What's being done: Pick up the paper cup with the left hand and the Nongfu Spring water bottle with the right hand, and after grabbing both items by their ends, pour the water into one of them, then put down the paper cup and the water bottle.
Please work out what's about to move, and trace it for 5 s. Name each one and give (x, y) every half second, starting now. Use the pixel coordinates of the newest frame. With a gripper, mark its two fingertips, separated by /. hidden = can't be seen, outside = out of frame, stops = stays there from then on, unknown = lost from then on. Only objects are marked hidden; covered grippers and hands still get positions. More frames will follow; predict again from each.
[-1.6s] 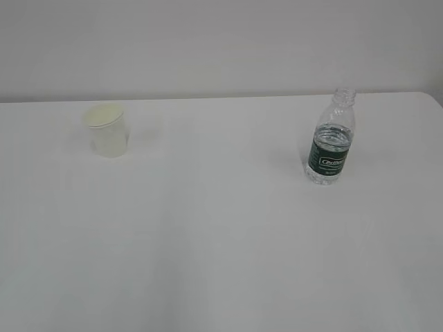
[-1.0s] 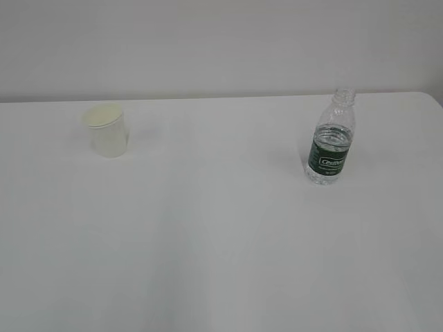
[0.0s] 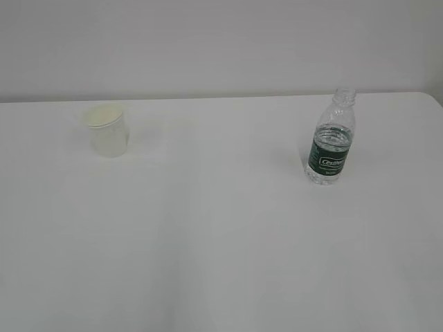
robot's right gripper: outside outside outside outside outside outside outside outside outside outside (421, 8)/outside

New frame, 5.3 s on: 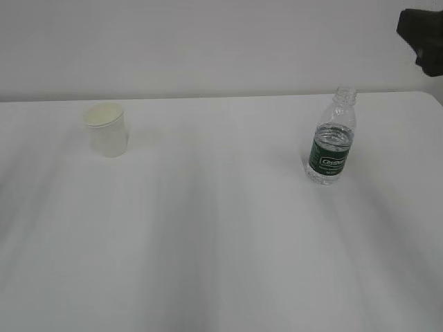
robot's left gripper: outside outside/(11, 62) (24, 98)/(63, 102) (31, 140)/(69, 143) (46, 167)/(81, 171) (48, 167)/(83, 172) (61, 180)/(94, 185) (71, 171)/(103, 177) (75, 172)/(107, 177) (78, 180)/(109, 185) (85, 180)/(115, 187)
robot's right gripper: (405, 31)/outside (393, 88)/(434, 82) (372, 121)/(409, 118) (353, 163)/(388, 160) (358, 182)/(397, 179) (335, 183)/(376, 178) (320, 177)/(358, 172) (315, 156)/(353, 152) (306, 156)/(341, 152) (303, 149)/(338, 145) (306, 148)/(336, 145)

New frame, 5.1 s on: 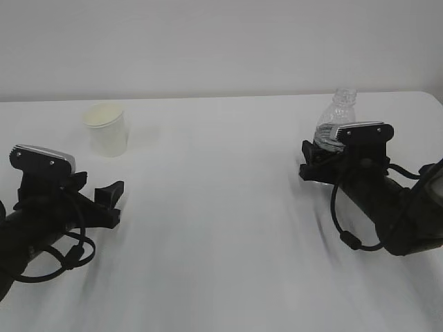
clear water bottle with green label: (332, 140) (333, 138) (336, 138) (339, 138) (345, 137) (355, 133) (361, 131) stops
robot's left gripper: (85, 180)/(115, 187) (85, 180)/(115, 187) (85, 180)/(115, 187) (85, 180)/(115, 187) (85, 180)/(115, 187) (74, 183)/(112, 182) (78, 176)/(117, 175) (85, 168)/(121, 164) (83, 159)/(117, 157) (88, 146)/(121, 147) (94, 131)/(125, 133)
robot's right gripper: (307, 148)/(335, 145) (309, 148)/(333, 145) (310, 148)/(332, 145) (313, 151)/(335, 147) (324, 143)/(348, 139) (331, 149)/(357, 143) (333, 145)/(359, 139) stops

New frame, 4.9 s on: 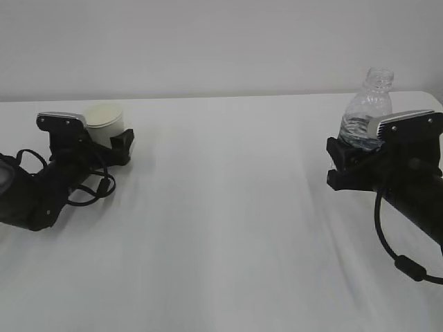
white paper cup: (107, 130) (107, 130) (107, 130) (108, 129) (109, 129) (110, 128) (108, 127) (113, 132) (131, 131) (176, 156) (216, 178)
clear water bottle with green label: (361, 131) (361, 131) (361, 131) (361, 131) (361, 131) (361, 131) (361, 131) (361, 132) (358, 135) (348, 141) (359, 153)
robot's left gripper: (93, 131)/(124, 134) (97, 132)/(127, 134) (100, 132)/(129, 135) (98, 116)/(127, 119) (99, 116)/(126, 119) (101, 118)/(125, 120) (99, 115)/(122, 118) (109, 122)/(132, 130) (137, 116)/(156, 128) (186, 142)/(201, 158) (227, 163)/(241, 183)
robot's right gripper: (333, 145)/(359, 139) (333, 145)/(359, 139) (333, 145)/(359, 139) (333, 145)/(359, 139) (333, 145)/(359, 139) (333, 145)/(359, 139) (333, 145)/(359, 139) (333, 147)/(359, 141) (333, 147)/(359, 141) (320, 153)/(344, 144) (329, 166)/(354, 155)

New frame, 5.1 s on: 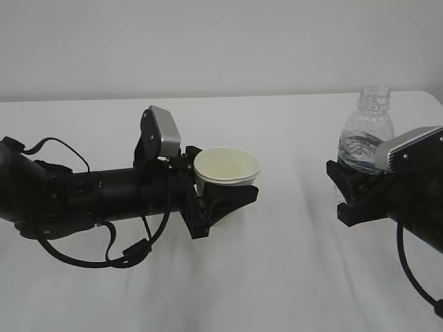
white paper cup: (226, 183) (235, 196) (255, 196) (260, 200) (265, 206) (275, 214) (280, 218) (282, 219) (283, 224) stops
clear water bottle with green label: (363, 156) (375, 167) (378, 171) (378, 179) (387, 174) (390, 175) (388, 180) (386, 183) (385, 182) stops
robot's left gripper: (234, 167)/(248, 188) (243, 178)/(257, 201) (266, 178)/(280, 204) (268, 182)/(281, 208) (268, 184)/(281, 210) (288, 199)/(301, 229) (290, 197)/(304, 226) (291, 201)/(304, 232) (293, 205)/(305, 236) stops
robot's right gripper: (334, 167)/(360, 156) (344, 181)/(370, 169) (348, 185)/(374, 172) (349, 196)/(373, 180) (360, 185)/(385, 168) (364, 195)/(388, 174) (366, 197)/(387, 172) (367, 198)/(385, 170) (369, 199)/(384, 169) (368, 193)/(383, 163) (368, 190)/(381, 159)

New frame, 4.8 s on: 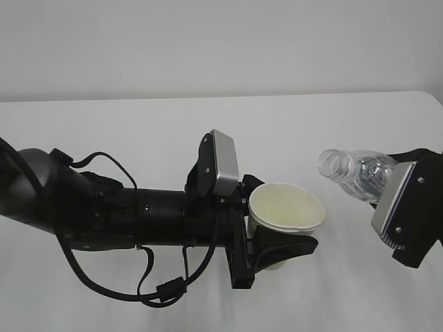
white paper cup: (284, 224) (285, 224) (286, 225) (293, 234) (296, 234) (299, 234) stops
clear water bottle with green label: (382, 182) (380, 181) (379, 181) (379, 178) (380, 176) (381, 175) (380, 170) (380, 167) (379, 165) (378, 159) (378, 159)
robot's left gripper: (293, 205)/(305, 236) (294, 203)/(307, 235) (294, 204)/(307, 235) (311, 220)/(323, 255) (309, 210)/(324, 240) stops
robot's right gripper: (368, 191)/(381, 160) (368, 190)/(380, 159) (365, 188)/(376, 156) (364, 182)/(375, 151) (365, 182)/(374, 151) (369, 180)/(377, 149) (369, 175)/(377, 143) (370, 170)/(376, 138) (370, 167)/(376, 135) (369, 160)/(375, 128) (370, 160)/(375, 128)

